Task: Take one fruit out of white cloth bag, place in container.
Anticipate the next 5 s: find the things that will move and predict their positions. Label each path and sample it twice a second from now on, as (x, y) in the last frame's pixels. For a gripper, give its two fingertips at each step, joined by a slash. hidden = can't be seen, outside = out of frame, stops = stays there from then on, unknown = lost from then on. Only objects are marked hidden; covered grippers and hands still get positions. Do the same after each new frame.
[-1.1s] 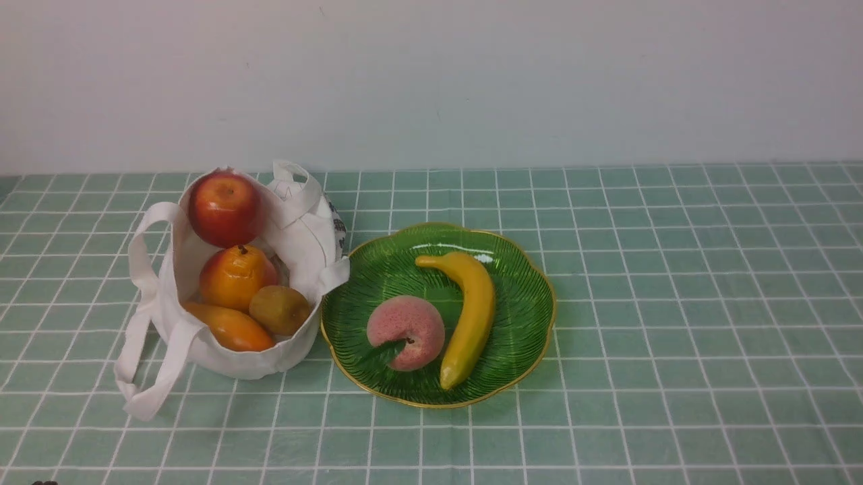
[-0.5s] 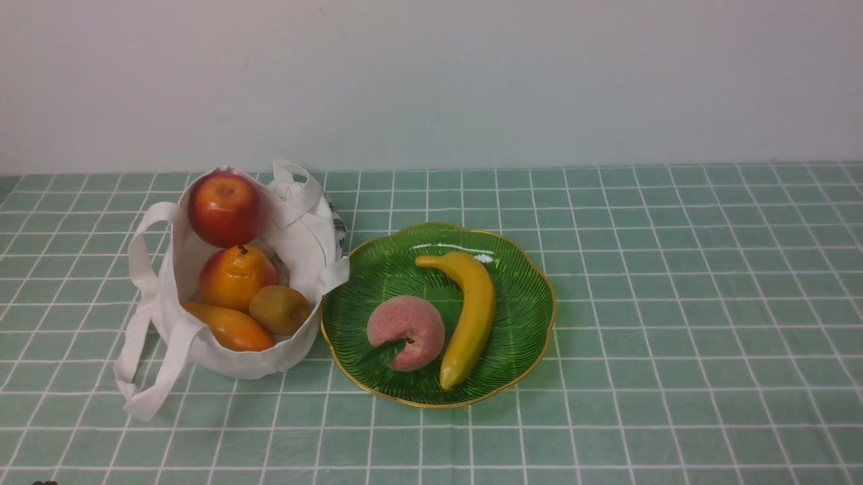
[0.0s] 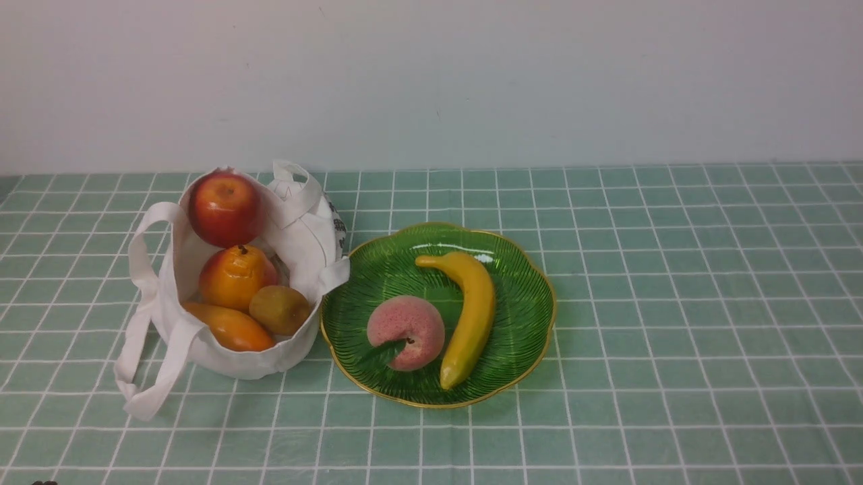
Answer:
orange-red pear: (239, 278) (239, 278) (239, 278) (239, 278) (239, 278) (238, 279) (236, 283) (236, 283) (225, 264) (298, 216) (402, 229)
red apple: (227, 209) (227, 209) (227, 209) (227, 209) (227, 209) (234, 211) (240, 215) (239, 217) (227, 203) (240, 258) (243, 276)
robot's left gripper: outside outside (126, 484)/(126, 484) (181, 445)/(181, 445) (220, 340)/(220, 340) (220, 258)/(241, 263) (212, 260)/(267, 281) (219, 266)/(258, 280) (202, 246)/(242, 256) (246, 222)/(286, 224) (374, 229)/(411, 227)

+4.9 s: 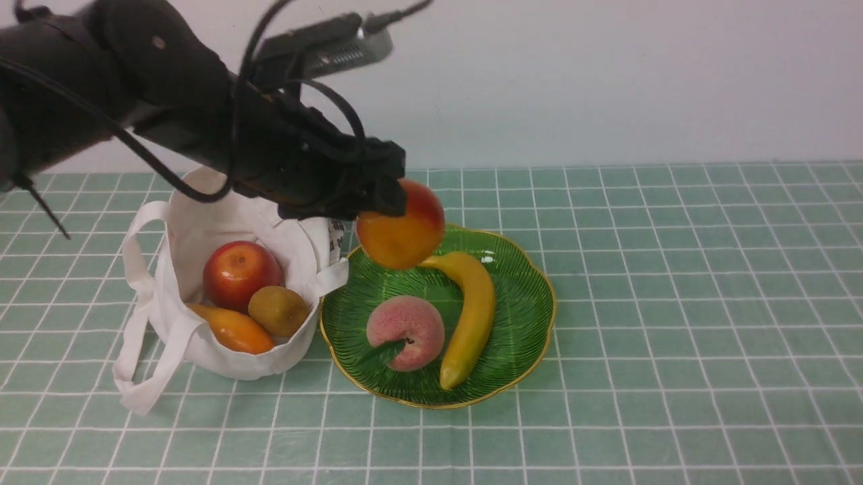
orange-red pear: (399, 224) (421, 264) (414, 264) (394, 266) stops
yellow banana: (469, 314) (469, 314) (492, 317) stops
robot's left gripper: (359, 209)/(397, 205) (390, 250)/(425, 249) (382, 251)/(439, 250) (330, 176)/(343, 180) (48, 355)/(48, 355) (18, 427)/(18, 427) outside (85, 465)/(85, 465) outside stops

